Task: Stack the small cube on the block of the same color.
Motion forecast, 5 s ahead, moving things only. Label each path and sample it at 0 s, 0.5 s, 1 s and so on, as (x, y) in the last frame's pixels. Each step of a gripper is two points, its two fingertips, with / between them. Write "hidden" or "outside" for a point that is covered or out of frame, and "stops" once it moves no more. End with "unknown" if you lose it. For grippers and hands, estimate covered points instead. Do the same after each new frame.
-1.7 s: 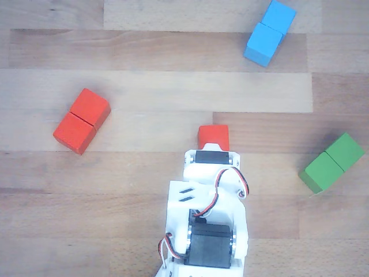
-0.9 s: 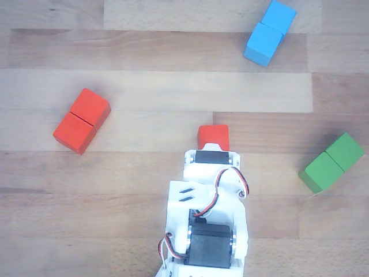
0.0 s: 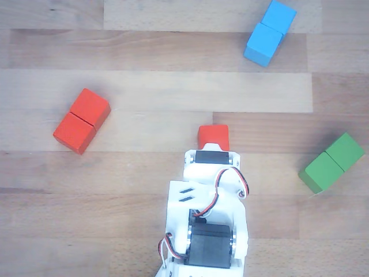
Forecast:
white robot gripper: (211, 149)/(210, 155) (211, 149)/(210, 155) (211, 149)/(210, 155) (211, 149)/(210, 155) (211, 149)/(210, 155) (213, 143)/(212, 149) (219, 121)/(219, 129) (220, 123)/(219, 134) (220, 124)/(219, 140) (221, 110)/(218, 146) (219, 108)/(216, 153)

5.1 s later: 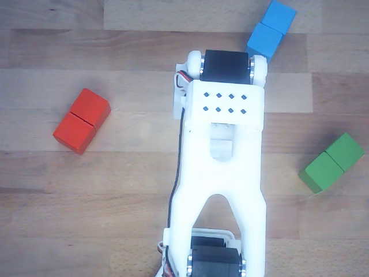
white robot gripper: (219, 108)/(216, 155) (218, 110)/(215, 156) (217, 113)/(214, 158) (216, 122)/(213, 158) (216, 120)/(214, 150) (218, 108)/(216, 139) (219, 96)/(217, 128) (170, 85)/(176, 116) (87, 107)/(105, 132) (56, 108)/(79, 132) (65, 101)/(85, 126)

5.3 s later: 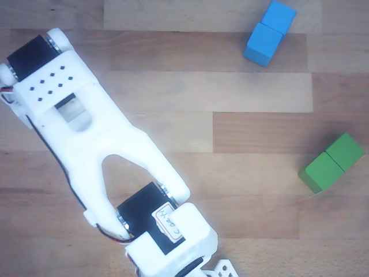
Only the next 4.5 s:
white robot gripper: (72, 103)/(91, 128) (68, 98)/(91, 128) (73, 85)/(98, 122) (140, 61)/(153, 102) (189, 69)/(193, 105) (201, 103)/(203, 127) (213, 137)/(213, 149) (212, 144)/(211, 151) (211, 148)/(210, 154) (211, 148)/(210, 154)

